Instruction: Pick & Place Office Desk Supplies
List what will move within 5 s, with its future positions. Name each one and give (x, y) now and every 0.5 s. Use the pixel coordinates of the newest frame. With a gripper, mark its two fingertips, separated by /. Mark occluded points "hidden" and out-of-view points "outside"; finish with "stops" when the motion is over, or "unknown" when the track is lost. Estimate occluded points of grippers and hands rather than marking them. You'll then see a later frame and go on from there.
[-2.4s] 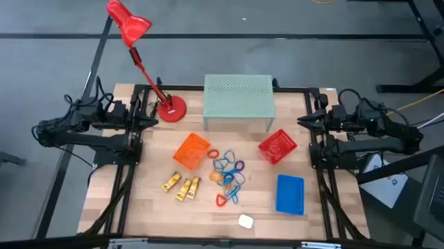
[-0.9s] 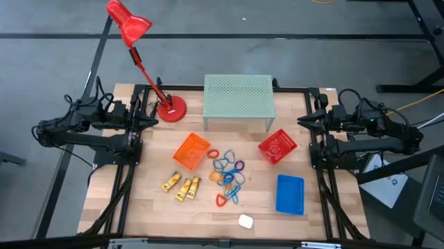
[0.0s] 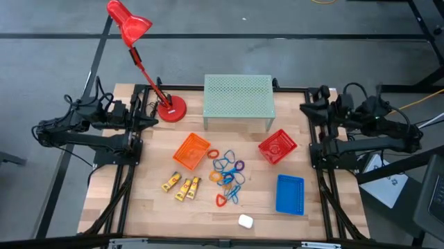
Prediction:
yellow glue tube: (171, 181) (171, 181) (171, 181) (171, 181) (171, 181) (171, 181) hidden hidden hidden hidden (177, 155)
robot's left gripper: (161, 120)/(161, 121) (151, 109)/(151, 109) (151, 96)/(151, 97) (176, 105)/(176, 105) (170, 147)/(172, 151) (165, 170)/(169, 177) (172, 179)/(180, 184) (166, 179)/(174, 185) (170, 184)/(177, 189) (171, 187)/(174, 188) (178, 156)/(181, 157)
robot's right gripper: (299, 105)/(299, 102) (296, 91)/(296, 90) (291, 91)/(291, 89) (291, 89)/(292, 87) (291, 90)/(291, 88) (289, 91)/(290, 89) (283, 101)/(284, 98) (281, 102)/(282, 98) stops

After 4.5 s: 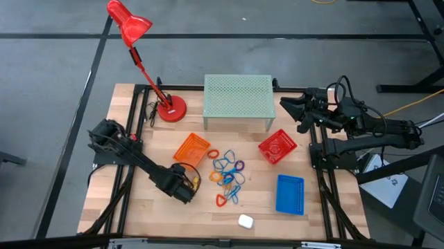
yellow glue tube: hidden (177, 155) (187, 132) (192, 151) (194, 158) stops
yellow glue tube: (183, 190) (183, 190) (183, 190) (183, 190) (183, 190) (183, 190) hidden hidden hidden hidden (186, 160)
robot's left gripper: (171, 187)/(174, 188) (178, 156)/(181, 157) (186, 135)/(190, 137) (190, 146)/(196, 151) (184, 164)/(190, 168) (182, 195)/(189, 200) (179, 192)/(187, 197) (177, 193)/(186, 198) (177, 195)/(184, 199) (187, 192)/(190, 193) (187, 152)/(191, 153)

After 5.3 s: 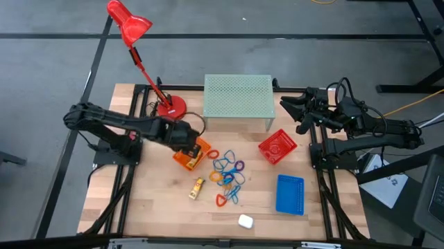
yellow glue tube: (197, 188) (197, 188) (197, 188) hidden hidden (197, 188) hidden hidden (200, 166) (191, 151) (191, 156)
robot's left gripper: (186, 146)/(190, 148) (183, 152)/(187, 155) (185, 152)/(192, 156) (185, 177)/(193, 179) (189, 191)/(197, 193) (191, 190)/(199, 193) (196, 195)/(200, 197) (203, 197)/(206, 198) (199, 169)/(202, 170) (187, 150)/(190, 152) (188, 153)/(191, 157)

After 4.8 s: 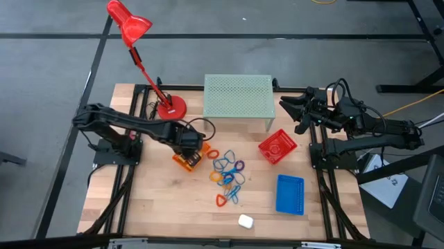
robot's left gripper: (188, 152)/(191, 154) (187, 153)/(192, 159) (201, 113)/(206, 117) (196, 145)/(197, 154) (192, 166)/(189, 174) (186, 161)/(184, 165) stops
robot's right gripper: (279, 102)/(280, 97) (279, 102)/(280, 97) (273, 106)/(273, 102) (236, 135)/(239, 131) (244, 168)/(248, 165) (249, 175)/(253, 172) (241, 178)/(246, 176) (242, 176)/(247, 173) (242, 177)/(247, 175) (246, 177)/(246, 176) (240, 174)/(240, 174)

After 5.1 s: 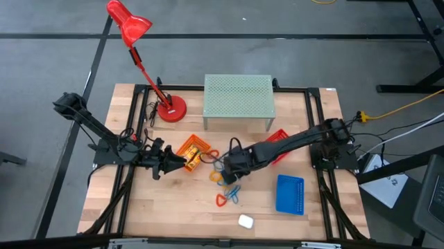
robot's right gripper: (236, 171)/(236, 171) (257, 154)/(257, 154) (273, 150)/(273, 150) (281, 150)/(281, 150) (278, 148)/(283, 147) (268, 147)/(276, 146) (239, 156)/(244, 153) (223, 164)/(228, 161) (225, 163)/(230, 160) (227, 164)/(231, 161) (229, 164)/(233, 162)

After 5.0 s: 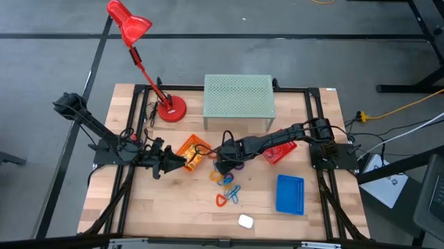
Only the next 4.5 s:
robot's right gripper: (229, 164)/(233, 162) (232, 163)/(233, 163) (218, 150)/(218, 150) (254, 129)/(254, 129) (278, 139)/(278, 139) (271, 152)/(271, 152) (268, 153)/(270, 153) (264, 149)/(271, 150) (254, 145)/(261, 144) (235, 169)/(241, 164)

